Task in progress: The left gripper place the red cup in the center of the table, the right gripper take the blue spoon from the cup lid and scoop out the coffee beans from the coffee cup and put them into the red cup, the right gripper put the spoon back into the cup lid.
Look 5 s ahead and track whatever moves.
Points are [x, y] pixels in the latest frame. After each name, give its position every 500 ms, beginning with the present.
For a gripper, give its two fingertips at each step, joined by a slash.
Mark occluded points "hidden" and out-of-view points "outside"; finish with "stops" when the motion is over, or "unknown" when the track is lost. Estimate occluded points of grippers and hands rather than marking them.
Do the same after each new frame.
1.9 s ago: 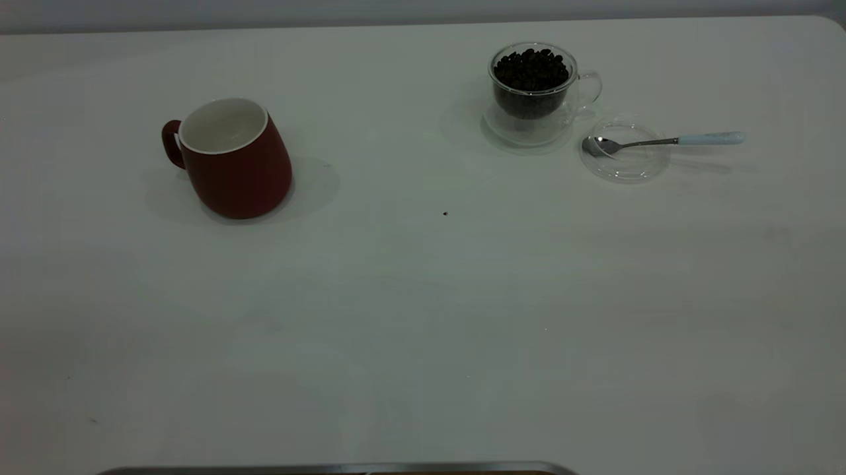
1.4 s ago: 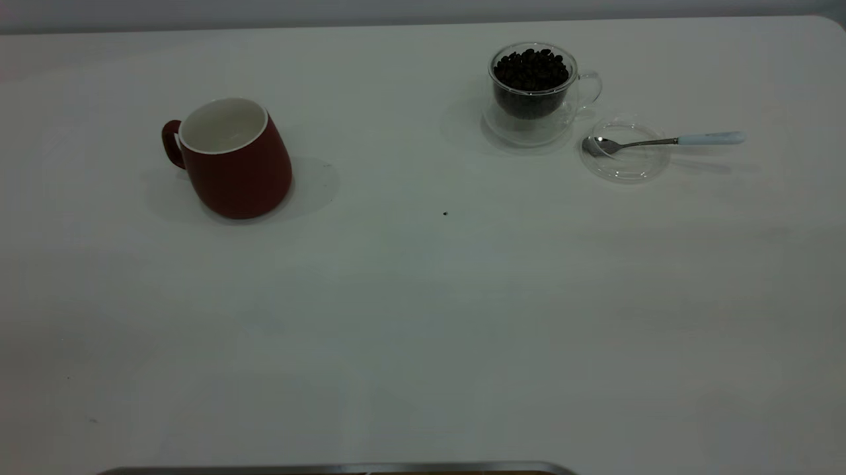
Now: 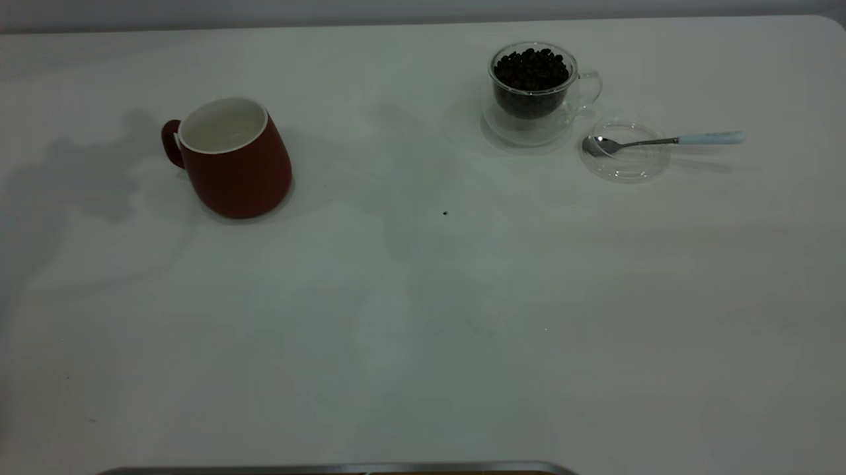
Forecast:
red cup: [233, 158] [233, 158] [233, 158] [233, 158] [234, 158] [253, 159] [308, 161] [343, 163] [350, 164] stops
robot's left gripper: outside [75, 5]/[87, 27] [145, 16]/[138, 43] [155, 62]/[145, 88] [165, 103]/[152, 128] [198, 112]/[184, 136] [271, 123]/[260, 148] [300, 105]/[296, 131] outside outside outside

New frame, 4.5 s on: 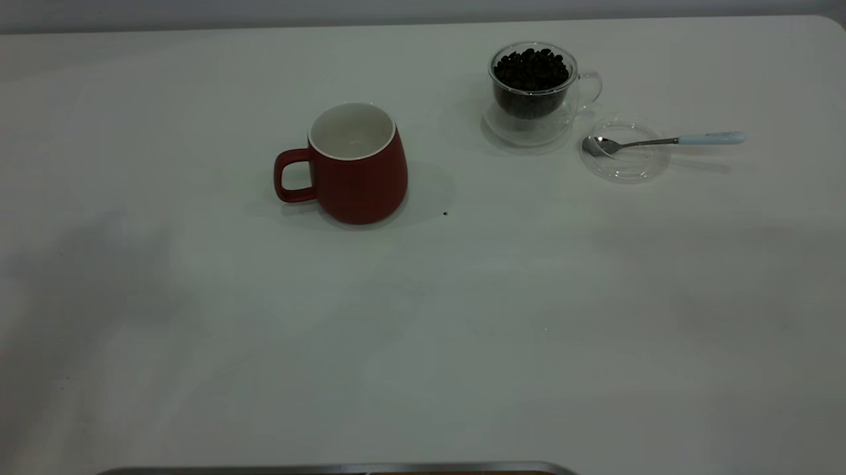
robot's right gripper: outside outside outside outside outside outside outside outside outside outside outside/[840, 19]

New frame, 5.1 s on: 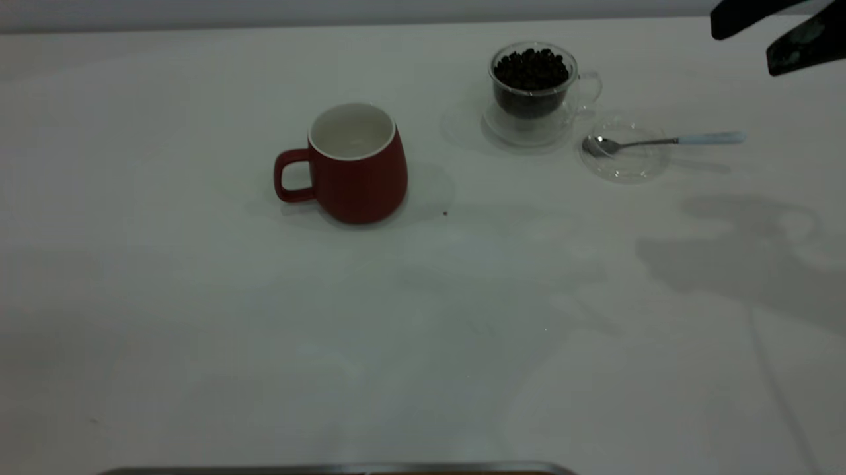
robot's right gripper: outside/[843, 28] [759, 59]/[795, 104] [778, 75]/[807, 121] [776, 97]/[802, 141] [777, 121]/[806, 162] [774, 131]/[804, 168] [778, 119]/[808, 153] [774, 114]/[803, 148] [766, 117]/[789, 146] [771, 124]/[784, 141] [768, 123]/[776, 135]

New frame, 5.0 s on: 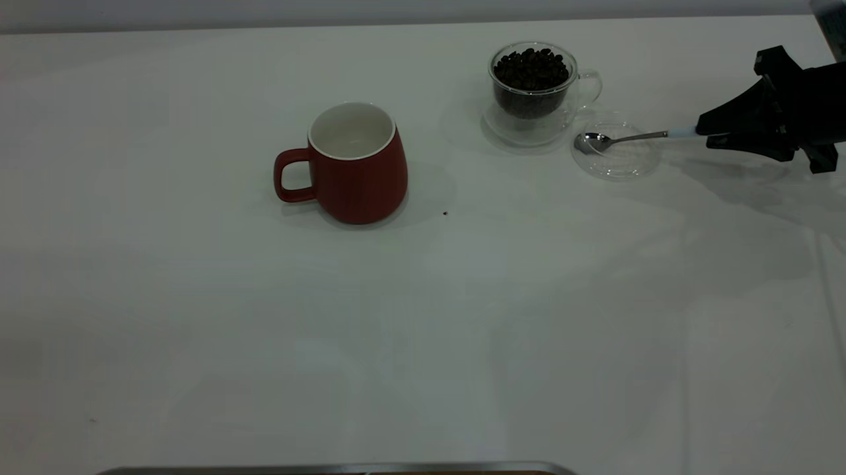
blue-handled spoon: [653, 136] [662, 116] [670, 96] [670, 76] [638, 56] [607, 36] [592, 42] [583, 55] stops
robot's right gripper: [768, 123]/[776, 135] [763, 119]/[768, 126] [784, 93]/[789, 99] [817, 28]/[823, 34] outside outside outside [691, 17]/[699, 23] [698, 19]/[705, 26] [701, 33]/[706, 42] [698, 42]/[702, 51]

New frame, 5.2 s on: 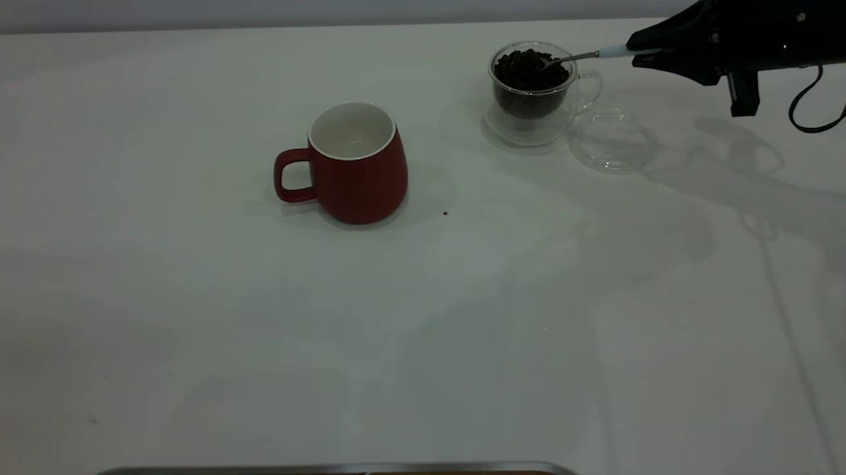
blue-handled spoon: [587, 57] [592, 45] [588, 29] [554, 33] [493, 55] [424, 83] [409, 105] [413, 115] [404, 105] [395, 96] [414, 73]
spoonful of coffee beans: [527, 63] [531, 48] [522, 31] [485, 35] [424, 60] [356, 92] [348, 117] [357, 131] hidden hidden hidden
robot's right gripper: [703, 37]/[705, 47] [711, 27]/[713, 37] [709, 13]/[710, 23] [678, 12]/[679, 23] [617, 25]/[619, 36] [545, 45]/[548, 55] [528, 63]/[533, 73] [529, 73]/[534, 81] [529, 67]/[534, 71] [525, 65]/[530, 66] [517, 41]/[521, 49]

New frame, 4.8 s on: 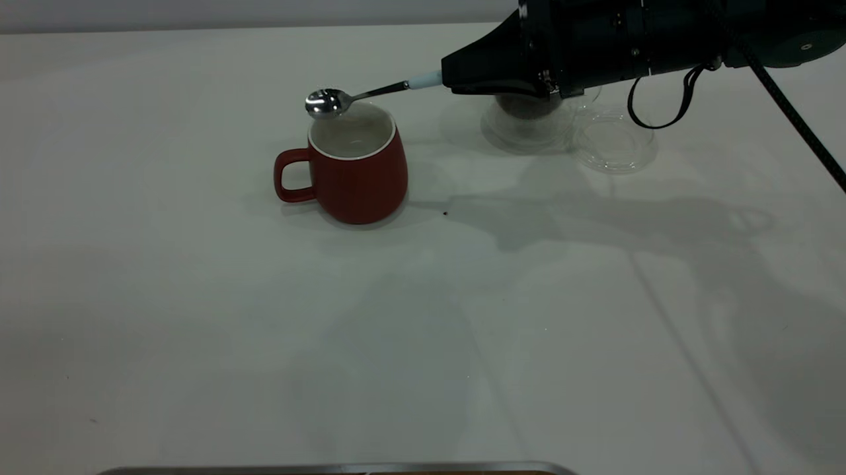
blue-handled spoon: [390, 90] [449, 47] [509, 4] [578, 1] [655, 14] [685, 46] [690, 68] [673, 86] [657, 105] [638, 114] [632, 117]
robot's right gripper: [514, 48]/[519, 53] outside outside outside outside outside/[825, 10] [818, 26]/[824, 36] [786, 60]/[792, 69] [768, 79]/[773, 88] [743, 92]/[748, 101] [737, 99]/[741, 108]

